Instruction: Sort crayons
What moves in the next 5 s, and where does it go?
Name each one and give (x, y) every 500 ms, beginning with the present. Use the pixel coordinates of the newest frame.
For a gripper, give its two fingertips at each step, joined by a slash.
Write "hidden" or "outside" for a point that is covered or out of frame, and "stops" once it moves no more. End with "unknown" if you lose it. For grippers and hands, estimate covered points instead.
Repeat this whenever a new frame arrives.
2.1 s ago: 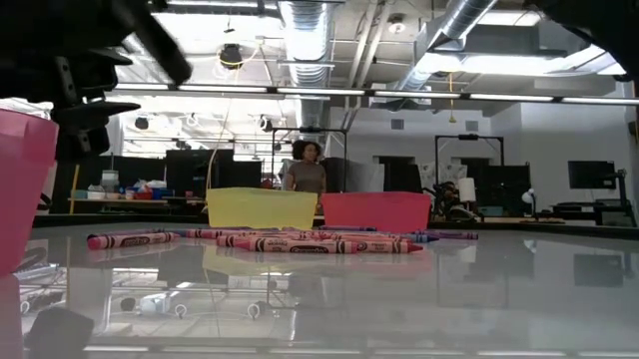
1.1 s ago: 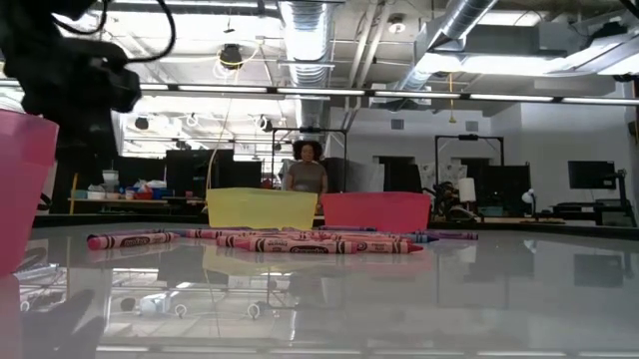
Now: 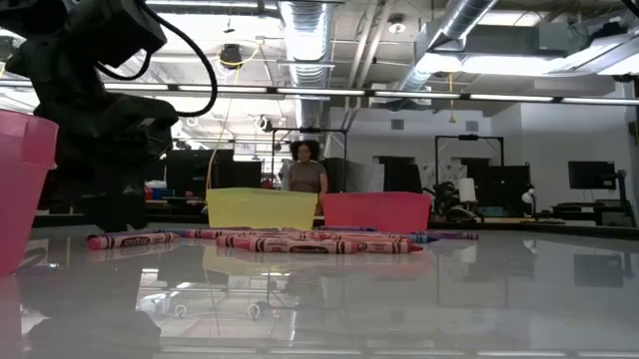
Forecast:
purple crayon: (138, 234) (149, 214) (160, 206) (164, 234) (164, 234) (164, 234) (164, 229) (167, 205) (169, 185) hidden hidden
bright pink crayon: (133, 240) (133, 240) (136, 241) (147, 241) (155, 241) (156, 241) (155, 242) (150, 243) stops
robot's left gripper: (117, 249)/(133, 240) (126, 255)/(127, 254) (182, 168)/(182, 168) (194, 121)/(194, 121) (186, 165)/(175, 161) (179, 207)/(162, 209) (164, 252)/(152, 262) (151, 261)/(150, 261) (197, 148)/(197, 148) outside outside

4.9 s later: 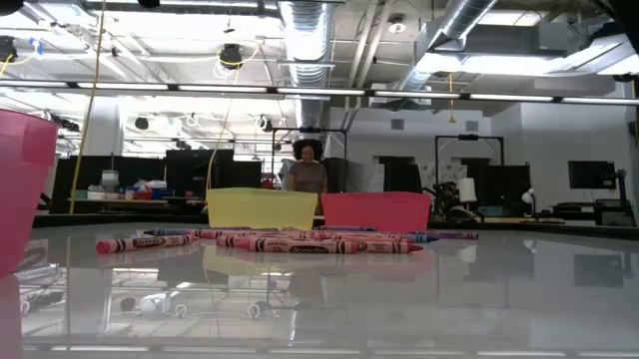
purple crayon: hidden hidden hidden hidden hidden hidden hidden hidden (375, 36) (382, 66) (349, 108)
robot's left gripper: outside outside outside outside outside outside outside outside (233, 33)/(239, 13) (231, 50)/(238, 32) (235, 47)/(239, 24)
robot's right gripper: outside outside outside outside outside outside outside outside (323, 32)/(323, 32) (397, 51)/(397, 51) (376, 130)/(376, 131)

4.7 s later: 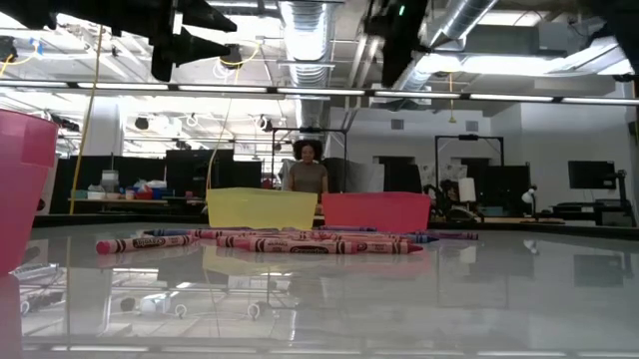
purple crayon: (386, 87) (324, 122) (285, 163) hidden hidden hidden hidden hidden hidden hidden hidden
pink crayon: (232, 234) (232, 234) (232, 234) (232, 234) (232, 234) (232, 234) (232, 234) (232, 235) (235, 236) (236, 235) (231, 182)
robot's left gripper: (232, 50)/(239, 30) (233, 49)/(238, 27) (230, 62)/(236, 39) (227, 74)/(234, 52) (231, 108)/(232, 89) (268, 129)/(263, 110) (242, 211)/(231, 205) (232, 234)/(220, 238) (219, 260)/(213, 264) (214, 261)/(213, 262) (231, 188)/(231, 188)
robot's right gripper: (391, 89)/(392, 89) (336, 127)/(336, 127) (275, 165)/(276, 165) (275, 172)/(281, 175) (325, 70)/(329, 76) outside outside outside outside outside outside

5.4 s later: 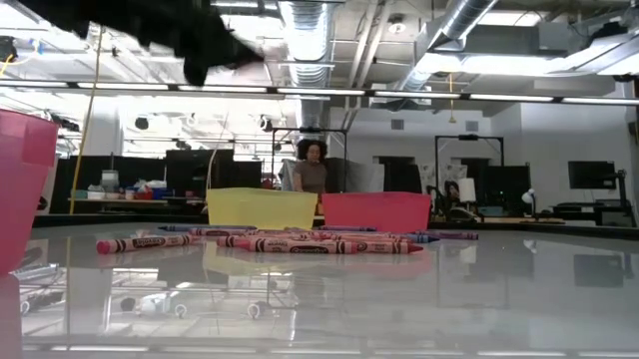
pink crayon: (257, 58) hidden hidden hidden hidden hidden hidden hidden hidden (313, 37) (361, 126)
robot's left gripper: (264, 58)/(265, 57) outside outside outside outside outside outside outside outside (251, 28)/(256, 19) (226, 109)/(233, 101)
robot's right gripper: outside outside outside outside outside outside outside outside outside (306, 4)/(306, 4) (360, 132)/(361, 132)

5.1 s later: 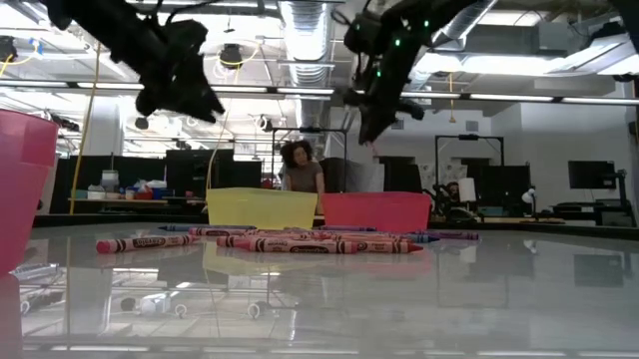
blue crayon: (190, 229) (190, 229) (190, 229) (187, 230) (182, 231) (177, 231) (198, 170) (249, 87) hidden hidden hidden
robot's left gripper: (217, 122)/(225, 114) (202, 149)/(208, 143) (188, 192)/(192, 192) (174, 226)/(176, 233) (157, 244)/(161, 246) (154, 246)/(154, 246) (203, 185)/(203, 185) (265, 17)/(265, 16) outside outside outside
robot's right gripper: (363, 143)/(365, 143) (360, 182)/(368, 183) (353, 114)/(365, 120) (368, 37)/(377, 46) (366, 12)/(375, 24) outside/(367, 2) outside outside outside outside outside

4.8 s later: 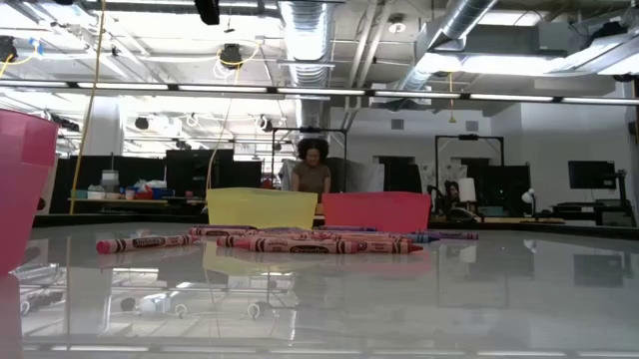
dark purple crayon: (225, 228) (225, 228) (225, 228) (225, 228) (225, 228) (225, 228) (225, 228) (225, 228) (225, 223) (231, 183) (244, 94)
robot's left gripper: outside outside (271, 14)/(271, 3) (202, 139)/(205, 132) (197, 178)/(199, 177) (202, 197)/(203, 198) (209, 209)/(210, 211) (195, 229)/(196, 230) (190, 245)/(190, 245) (215, 179)/(215, 179) (245, 68)/(245, 68)
robot's right gripper: outside outside outside (476, 32)/(477, 32) outside outside outside outside outside (551, 28)/(561, 34) (417, 35)/(426, 39)

